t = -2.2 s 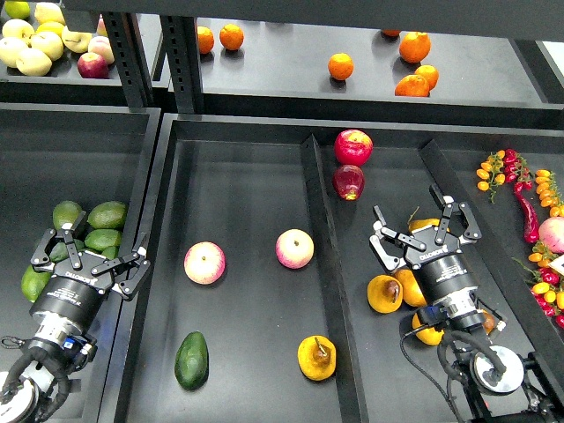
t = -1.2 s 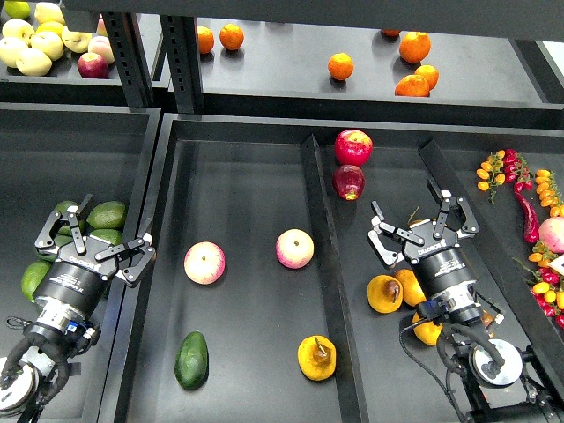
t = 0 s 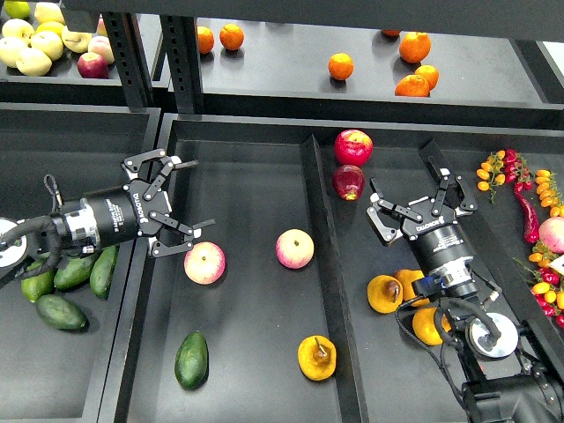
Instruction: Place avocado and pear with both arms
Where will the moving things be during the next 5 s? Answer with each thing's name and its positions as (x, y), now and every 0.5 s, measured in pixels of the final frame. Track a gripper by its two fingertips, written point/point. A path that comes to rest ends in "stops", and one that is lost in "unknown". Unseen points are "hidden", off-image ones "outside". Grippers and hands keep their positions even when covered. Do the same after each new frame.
dark green avocado: (191, 360) (191, 360) (191, 360) (191, 360) (191, 360) (191, 360) (191, 360) (191, 361) (197, 353) (204, 342) (189, 311)
robot's left gripper: (201, 171)/(213, 225) (223, 286)/(187, 322) (231, 332)/(184, 344) (219, 326)/(173, 335) (212, 331)/(167, 338) (205, 344)/(160, 353) (208, 359)/(165, 367) (201, 362)/(171, 368) (196, 355)/(177, 359) (223, 312)/(208, 317) (122, 227)/(106, 236)
robot's right gripper: (426, 169)/(375, 186) (412, 175)/(365, 195) (416, 170)/(368, 190) stops

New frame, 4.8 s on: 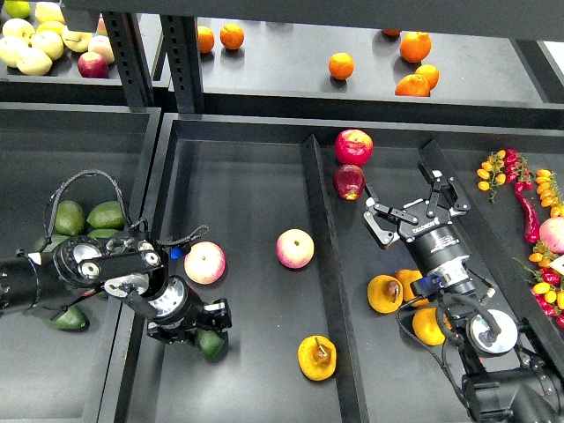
dark green avocado: (207, 338) (158, 267) (31, 273) (40, 287) (46, 287) (47, 283) (46, 279) (46, 279) hidden hidden hidden
robot's left gripper: (177, 247)/(162, 255) (55, 238)/(39, 249) (36, 269)/(19, 284) (51, 280)/(28, 302) (59, 279)/(26, 312) (60, 276)/(24, 314) (69, 276)/(34, 313) (74, 276)/(40, 313) (101, 277)/(69, 314) (103, 275)/(71, 312) (108, 276)/(76, 313)
robot's right gripper: (418, 172)/(370, 191) (419, 170)/(370, 189) (419, 169)/(371, 188) (421, 169)/(372, 188) (420, 170)/(371, 189) (414, 173)/(368, 197) (389, 176)/(366, 222) (354, 278)/(371, 324) (343, 289)/(371, 327) (318, 297)/(346, 334) (316, 295)/(341, 335)

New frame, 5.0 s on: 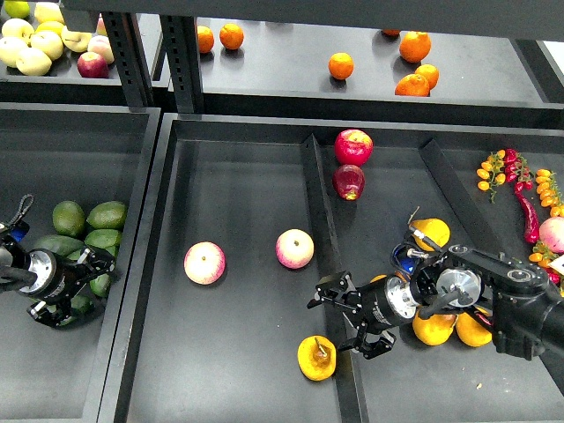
yellow pear: (317, 358) (317, 358) (317, 358) (317, 358) (317, 358) (317, 358) (316, 357) (307, 322) (306, 286) (321, 263) (349, 266)
robot's left gripper: (109, 276)/(77, 313) (110, 277)/(79, 314) (113, 277)/(81, 314) (117, 278)/(85, 314) (118, 278)/(86, 314) (120, 279)/(88, 315) stops
robot's right gripper: (316, 294)/(340, 335) (326, 260)/(353, 298) (320, 300)/(352, 335) (314, 329)/(347, 363) (315, 327)/(346, 360) (314, 338)/(335, 359) (318, 341)/(327, 351) (318, 317)/(324, 326) (315, 269)/(320, 277) (350, 245)/(354, 253) (379, 285)/(384, 294)

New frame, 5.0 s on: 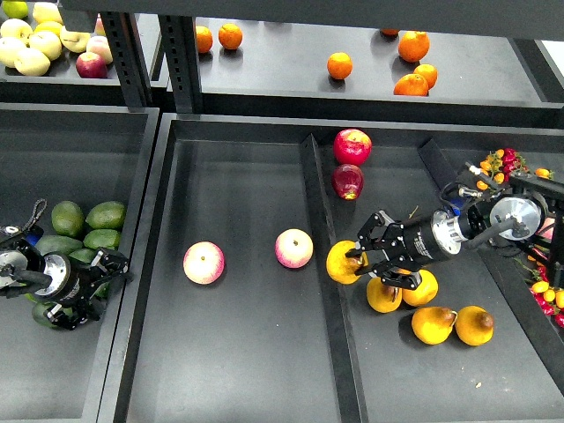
yellow pear: (346, 262) (388, 336) (385, 344) stops
robot's left gripper: (121, 279)/(91, 316) (125, 283)/(95, 320) (126, 283)/(96, 320) (126, 271)/(98, 309) (94, 206)/(75, 249) (98, 129)/(108, 179) (146, 142)/(173, 184) (154, 136)/(195, 166) (131, 100)/(181, 128) (130, 116)/(180, 143) (130, 147)/(181, 174)
robot's right gripper: (376, 282)/(381, 291) (398, 320)/(403, 329) (392, 322)/(405, 344) (395, 291)/(420, 329) (415, 242)/(435, 285) (446, 175)/(446, 222) (477, 154)/(453, 196) (425, 142)/(385, 167) (453, 121)/(404, 129) (430, 108)/(379, 126) (421, 154)/(371, 172)

